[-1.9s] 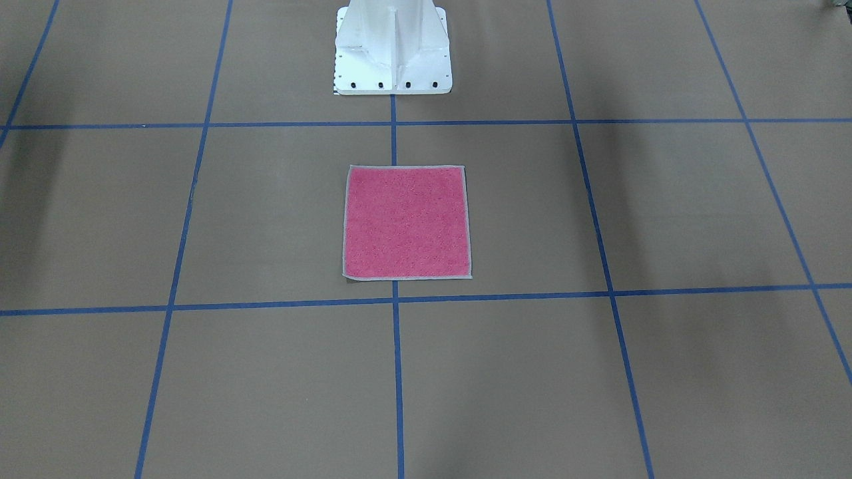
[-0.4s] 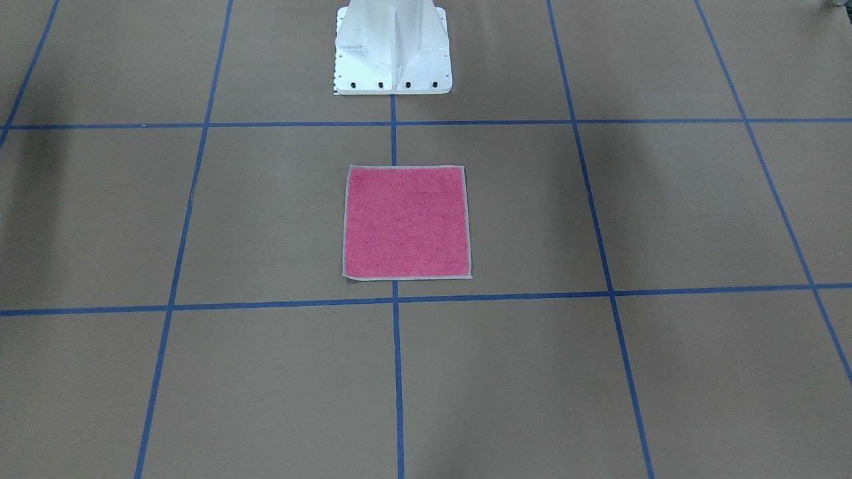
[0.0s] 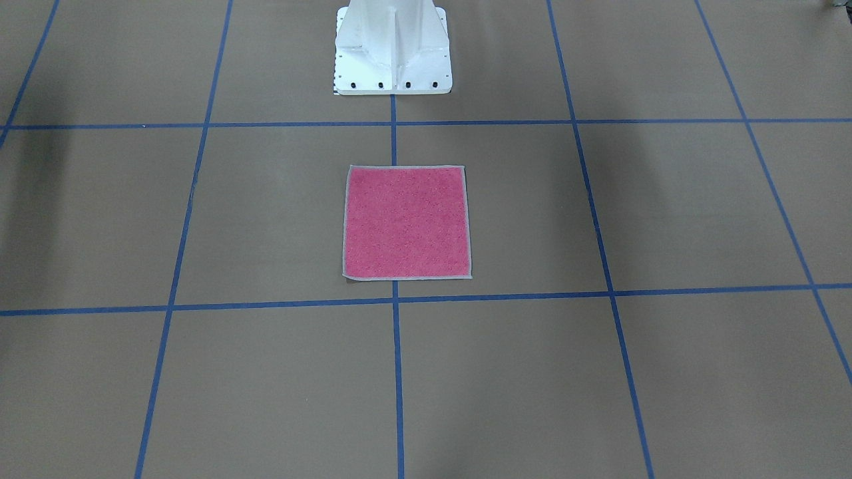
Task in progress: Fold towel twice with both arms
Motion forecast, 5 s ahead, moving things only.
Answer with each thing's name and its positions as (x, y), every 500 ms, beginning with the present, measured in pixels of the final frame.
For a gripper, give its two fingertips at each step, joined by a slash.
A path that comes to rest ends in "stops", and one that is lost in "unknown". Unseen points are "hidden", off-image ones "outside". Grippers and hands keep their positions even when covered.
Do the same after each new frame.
robot's left gripper: outside outside/(809, 198) (739, 202)/(695, 187) (616, 195)/(576, 184) (543, 181)/(506, 174) (508, 169)/(472, 162) stops
robot's right gripper: outside outside (8, 178)/outside (113, 187)/(70, 187) (211, 177)/(176, 174) (290, 174)/(261, 167) (348, 175)/(320, 164) (362, 176)/(341, 166) (362, 172)/(347, 165) stops

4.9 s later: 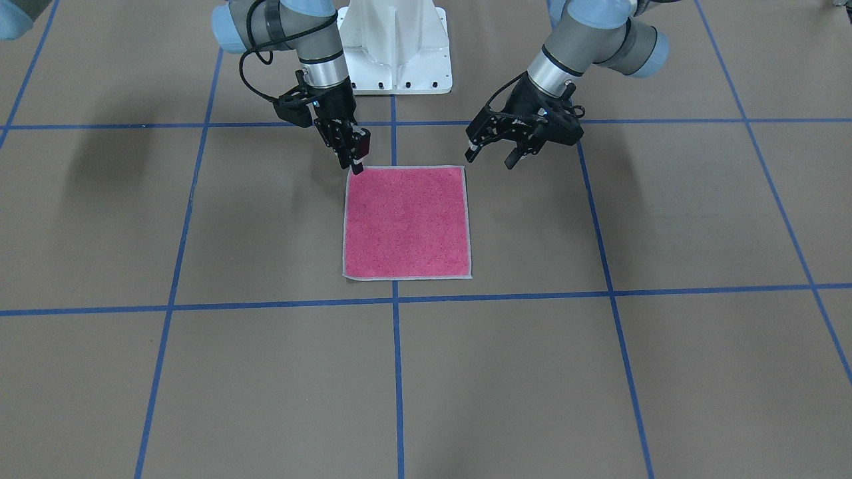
robot's left gripper: (505, 168)/(468, 161) (505, 168)/(468, 161) (497, 165)/(461, 159) (479, 170)/(447, 165) (472, 177)/(443, 173) (470, 177)/(443, 173) (467, 174)/(441, 170) (464, 170)/(439, 167) (463, 170)/(439, 167) (458, 170)/(442, 168) (456, 168)/(442, 166)

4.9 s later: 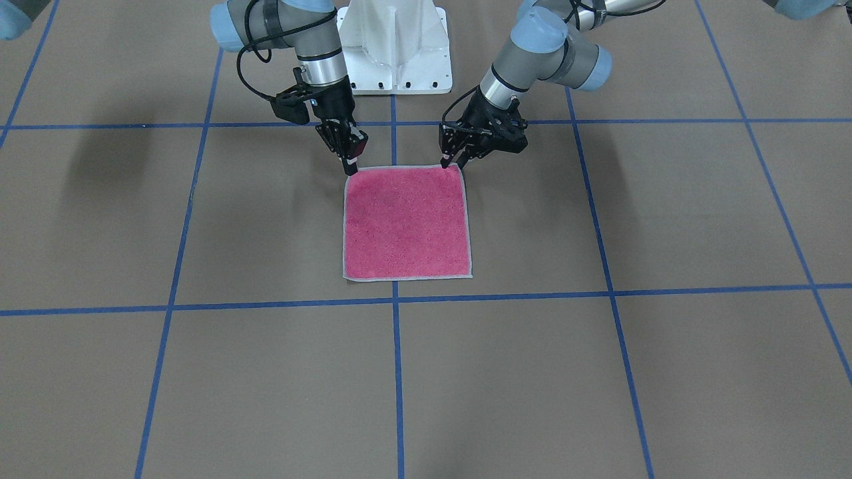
pink and grey towel: (406, 222) (406, 222) (406, 222) (406, 222) (406, 220) (405, 214) (403, 204) (403, 210) (402, 218) (403, 225) (405, 231)
robot's left gripper: (456, 169)/(443, 167) (457, 168)/(444, 166) (455, 167)/(447, 166) (455, 166)/(447, 165) (450, 163)/(450, 163) (450, 149)/(450, 149) (445, 141)/(444, 141) (449, 157)/(449, 157) (451, 182)/(451, 182) (455, 211)/(455, 211) (464, 223)/(464, 223)
robot's right gripper: (352, 174)/(352, 174) (352, 175)/(352, 175) (352, 175)/(352, 175) (352, 175)/(352, 175) (351, 175)/(351, 175) (345, 164)/(345, 164) (344, 156)/(344, 156) (334, 190)/(334, 190) (333, 211)/(333, 211) (338, 225)/(338, 225) (342, 235)/(342, 235)

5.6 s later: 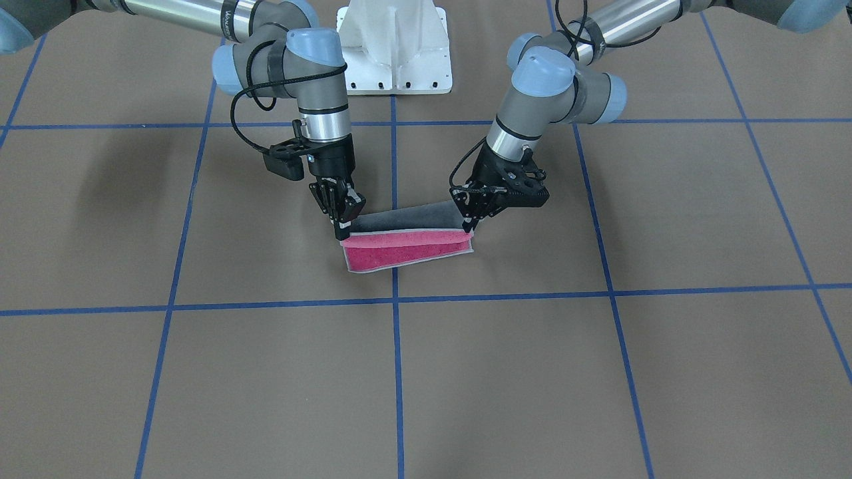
robot's left gripper: (467, 231)/(466, 231) (465, 236)/(465, 236) (466, 236)/(463, 237) (487, 233)/(448, 232) (493, 224)/(451, 221) (492, 218)/(455, 222) (478, 208)/(449, 217) (469, 202)/(444, 210) (463, 206)/(450, 210) stops
robot's right gripper: (343, 239)/(343, 239) (344, 241)/(344, 241) (346, 246)/(344, 244) (353, 258)/(321, 244) (328, 259)/(281, 251) (265, 271)/(211, 271) (219, 279)/(161, 280) stops

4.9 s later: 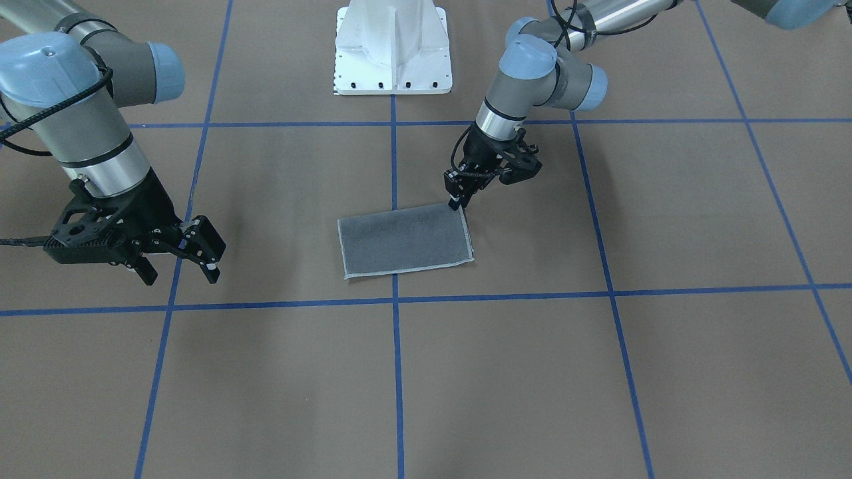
pink and grey towel: (405, 242) (405, 241) (410, 238) (428, 227) (437, 221) (439, 219) (432, 219) (420, 221) (407, 223) (402, 226) (401, 229)
robot's left gripper: (461, 206)/(451, 209) (459, 207)/(453, 208) (455, 206)/(455, 206) (467, 202)/(466, 202) (500, 187)/(499, 187) (480, 186)/(479, 186) (453, 183)/(453, 183) (424, 185)/(424, 185) (393, 191)/(392, 192) (383, 197)/(383, 197) (382, 204)/(382, 204)
robot's right gripper: (215, 279)/(157, 281) (214, 280)/(157, 281) (214, 280)/(157, 281) (203, 283)/(145, 284) (191, 285)/(134, 284) stops

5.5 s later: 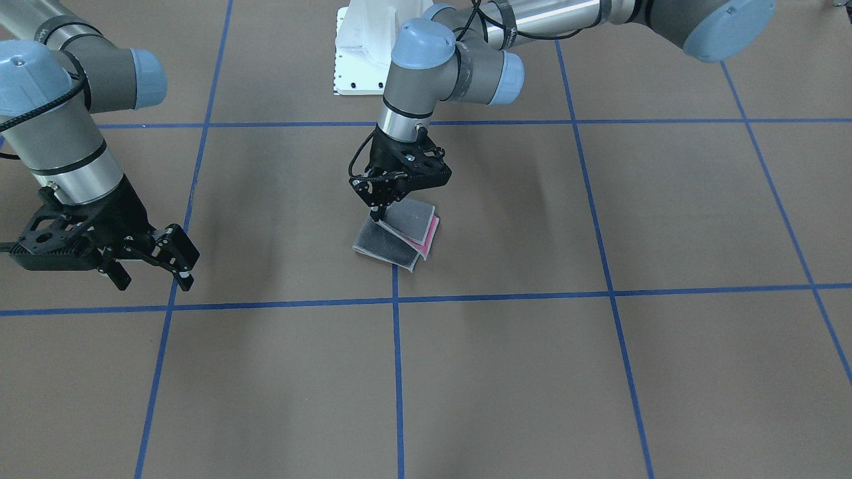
robot's left gripper: (376, 219)/(376, 219) (369, 224)/(369, 224) (362, 229)/(362, 229) (366, 229)/(357, 230) (389, 225)/(344, 233) (443, 212)/(392, 215) (604, 198)/(546, 194) (819, 198)/(752, 188) outside outside outside
robot's right gripper: (188, 287)/(130, 286) (188, 287)/(131, 286) (188, 287)/(130, 286) (188, 287)/(130, 286) (185, 288)/(127, 287) (120, 293)/(58, 295) outside outside outside outside outside

